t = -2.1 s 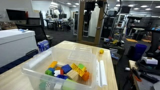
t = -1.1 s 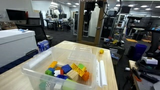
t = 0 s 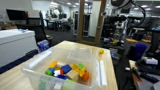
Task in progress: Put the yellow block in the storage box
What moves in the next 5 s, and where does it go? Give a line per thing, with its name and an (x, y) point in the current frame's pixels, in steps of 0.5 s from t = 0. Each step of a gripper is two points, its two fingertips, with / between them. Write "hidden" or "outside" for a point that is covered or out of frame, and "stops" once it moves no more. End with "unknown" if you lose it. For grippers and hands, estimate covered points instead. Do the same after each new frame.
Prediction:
gripper: (105, 35)/(110, 37) (105, 35)/(110, 37) (107, 39)/(115, 41) (104, 41)/(112, 43) (98, 44)/(106, 46) (100, 48)/(107, 49) (100, 50)/(107, 50) (102, 51)/(108, 51) (103, 52)/(106, 52) (104, 52)/(104, 52) (103, 52)/(103, 52)

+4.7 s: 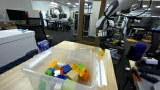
yellow block: (102, 53) (101, 51) (100, 44) (93, 43) (87, 42) (85, 43) (87, 46) (90, 49) (89, 51) (88, 55) (90, 62)
gripper: (104, 52)/(104, 52) (103, 50)/(103, 50) (101, 44)/(101, 44) (94, 43)/(94, 43) (86, 41)/(87, 41) (83, 40)/(83, 40) (86, 47)/(86, 47) (85, 50)/(92, 50) (72, 47)/(87, 49) (73, 52)/(87, 54) (79, 55)/(93, 57)

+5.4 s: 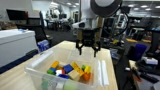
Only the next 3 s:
gripper: (81, 55)/(94, 57) (77, 34)/(88, 38) (85, 25)/(94, 28) (88, 25)/(93, 27) (92, 28)/(93, 30) (96, 29)/(93, 32) (97, 31)/(95, 34)

